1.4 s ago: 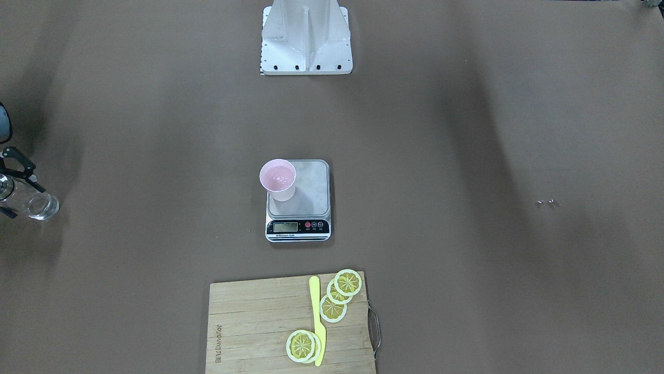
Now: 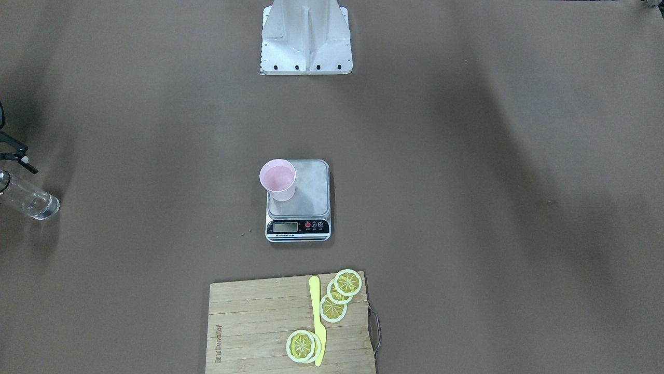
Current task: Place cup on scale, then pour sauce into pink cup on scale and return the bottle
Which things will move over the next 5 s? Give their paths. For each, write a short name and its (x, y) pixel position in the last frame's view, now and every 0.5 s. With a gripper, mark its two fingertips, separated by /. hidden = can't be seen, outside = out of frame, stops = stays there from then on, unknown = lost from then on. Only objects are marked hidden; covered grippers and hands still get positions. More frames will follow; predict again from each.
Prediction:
robot's right gripper: (36, 175)/(2, 204) (31, 154)/outside (10, 136)/outside outside outside outside outside outside outside outside outside

